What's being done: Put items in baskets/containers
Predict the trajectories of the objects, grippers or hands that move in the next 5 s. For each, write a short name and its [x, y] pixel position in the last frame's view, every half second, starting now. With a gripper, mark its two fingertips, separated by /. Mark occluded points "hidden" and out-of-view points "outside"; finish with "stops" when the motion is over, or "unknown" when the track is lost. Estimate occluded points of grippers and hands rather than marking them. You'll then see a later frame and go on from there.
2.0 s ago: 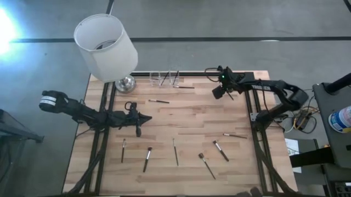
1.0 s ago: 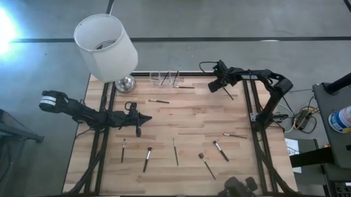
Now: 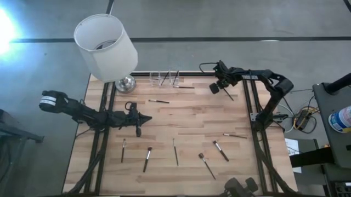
thin black makeup brush: [227, 92] [218, 91] [205, 88] [184, 79] [176, 71] stops
robot's right gripper: [220, 86]/[220, 86] [217, 82]/[217, 82] [199, 80]/[199, 80] [182, 68]/[182, 68] [174, 58]/[174, 58] stops

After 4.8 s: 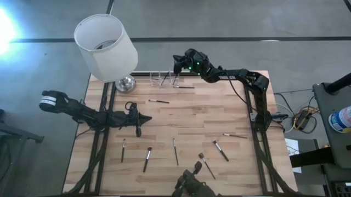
robot's left gripper: [152, 118]/[152, 118] [152, 118]/[152, 118] [152, 118]/[152, 118] [152, 118]/[152, 118] [152, 118]/[152, 118] [152, 118]/[152, 118] [153, 127]/[153, 127] [129, 139]/[129, 139] [122, 138]/[124, 140] stops
robot's right gripper: [174, 56]/[174, 56] [174, 59]/[174, 59] [174, 62]/[174, 62] [175, 60]/[175, 60] [176, 63]/[177, 62] [181, 66]/[182, 65] [189, 94]/[189, 94] [196, 104]/[196, 104] stops

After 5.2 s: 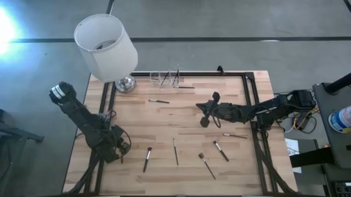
small makeup brush with silver ferrule: [122, 151] [124, 153] [151, 129] [166, 103] [167, 82] [165, 74] stops
robot's left gripper: [122, 141]/[123, 142] [129, 143]/[129, 143] [155, 123]/[155, 123] [168, 94]/[168, 94] [164, 71]/[164, 71] [162, 62]/[162, 62] stops

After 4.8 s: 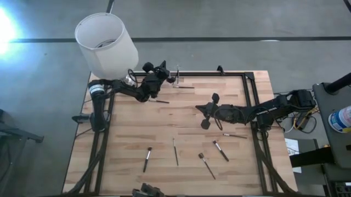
small makeup brush with silver ferrule: [165, 71] [166, 74] [166, 75] [166, 76] [166, 76] [166, 76] [166, 76] [166, 76] [166, 76] [171, 77] [176, 77]
clear acrylic brush holder: [165, 79] [165, 79] [165, 79] [165, 79] [165, 79] [165, 79] [165, 79] [165, 79] [165, 79] [169, 79] [174, 80]
robot's left gripper: [164, 61]/[164, 61] [164, 66]/[164, 66] [164, 67]/[164, 67] [165, 71]/[165, 71] [162, 70]/[163, 71] [167, 80]/[167, 80] [160, 106]/[160, 106] [152, 107]/[152, 107] stops
robot's right gripper: [196, 107]/[196, 107] [195, 107]/[195, 107] [195, 107]/[195, 107] [195, 107]/[195, 107] [195, 107]/[195, 107] [195, 105]/[195, 105] [190, 87]/[191, 86] [179, 76]/[183, 74] [177, 76]/[181, 75] [179, 77]/[180, 77] [181, 77]/[182, 77]

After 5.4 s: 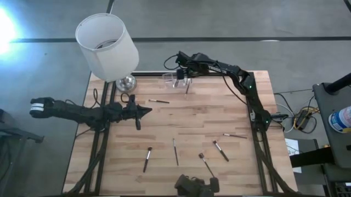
clear acrylic brush holder: [177, 80] [177, 79] [178, 78] [179, 78] [181, 78] [182, 78] stops
slim makeup brush with pale tip: [187, 90] [188, 90] [190, 90] [192, 91] [194, 91] [196, 91] stops
robot's left gripper: [151, 109]/[151, 109] [151, 109]/[151, 109] [151, 109]/[151, 109] [152, 109]/[152, 109] [152, 108]/[152, 108] [152, 108]/[152, 108] [152, 108]/[152, 108] [152, 109]/[152, 109] [152, 109]/[152, 109] [152, 111]/[152, 111] [152, 121]/[152, 121]
robot's right gripper: [192, 76]/[192, 76] [192, 74]/[193, 74] [194, 75]/[194, 75] [199, 72]/[199, 72] [194, 77]/[194, 77] [196, 76]/[196, 76] [197, 76]/[197, 76] [197, 75]/[198, 75] [196, 75]/[200, 75] [206, 80]/[206, 80] [211, 116]/[211, 116]

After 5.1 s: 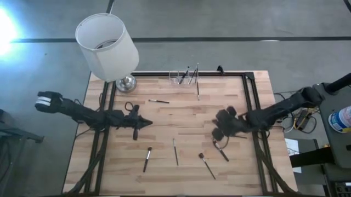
thick black and silver makeup brush: [221, 151] [221, 151] [221, 151] [221, 150] [219, 147] [200, 134] [181, 91] [174, 70] [169, 69] [171, 68] [172, 70]
robot's right gripper: [212, 120]/[212, 120] [215, 139]/[218, 137] [214, 144]/[219, 140] [211, 147]/[214, 144] [210, 145]/[210, 145] [196, 128]/[196, 128] [177, 87]/[177, 87] [173, 63]/[173, 63] [169, 62]/[169, 62] [172, 62]/[172, 62] [173, 63]/[173, 63]

